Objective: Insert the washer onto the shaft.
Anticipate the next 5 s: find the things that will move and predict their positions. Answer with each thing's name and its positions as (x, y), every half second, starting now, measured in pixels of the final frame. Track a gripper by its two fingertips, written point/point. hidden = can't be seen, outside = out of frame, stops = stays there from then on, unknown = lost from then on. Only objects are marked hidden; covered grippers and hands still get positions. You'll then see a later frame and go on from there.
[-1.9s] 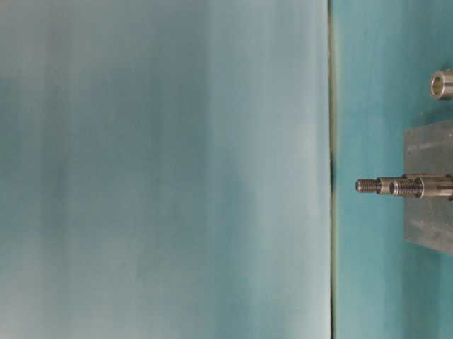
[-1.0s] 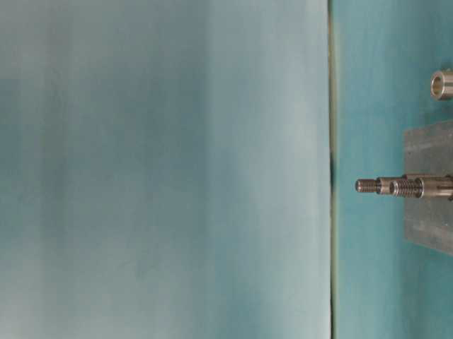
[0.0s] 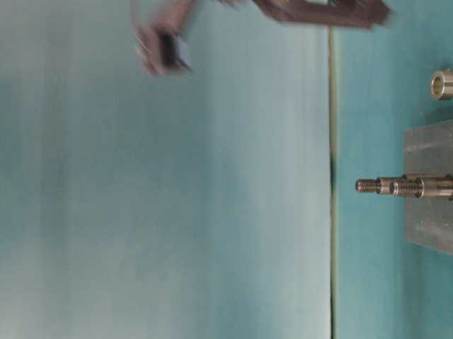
small metal ring washer: (443, 85) (443, 85) (443, 85) (443, 85) (443, 85) (443, 85) (351, 155) (355, 169) (348, 165) (329, 174) (337, 187)
robot's right gripper: (400, 25)/(375, 31) (424, 78)/(391, 77) (447, 92)/(412, 89) (449, 95)/(422, 93) outside/(440, 91) (445, 95)/(429, 94) (357, 163)/(346, 159) (360, 182)/(348, 177) (356, 172)/(343, 168) (331, 182)/(320, 179) (349, 196)/(336, 191)

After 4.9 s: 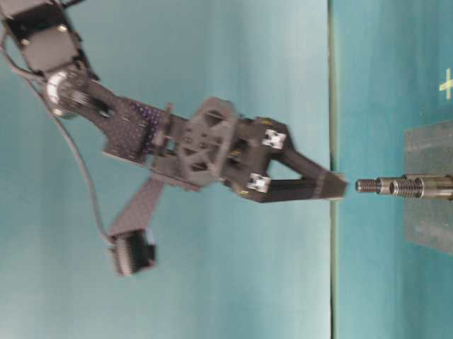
small metal ring washer: (333, 186) (350, 188) (383, 187) (399, 186) stops
large metal ring washer: hidden hidden hidden hidden hidden hidden hidden hidden hidden (445, 87) (375, 177)
robot's right gripper: (340, 196)/(328, 192) (359, 196)/(346, 191) (375, 203)/(352, 194) (382, 211)/(358, 195) (373, 196)/(352, 181) (425, 82)/(394, 87) outside/(442, 74) outside outside outside/(442, 86) (380, 181)/(367, 178)

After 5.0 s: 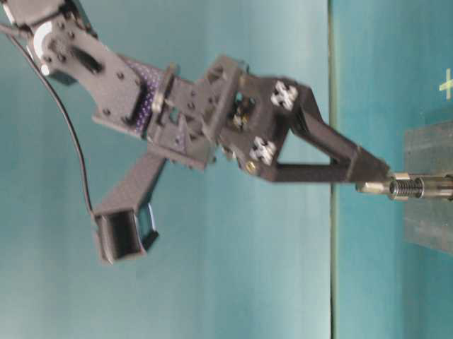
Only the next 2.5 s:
large metal ring washer: (374, 177) (394, 189) (425, 189) (440, 189) (443, 188) (443, 188)
robot's right gripper: (380, 181)/(367, 178) (402, 195)/(386, 192) (438, 193)/(419, 191) (451, 195)/(417, 188) outside/(424, 198) (434, 213)/(411, 200)

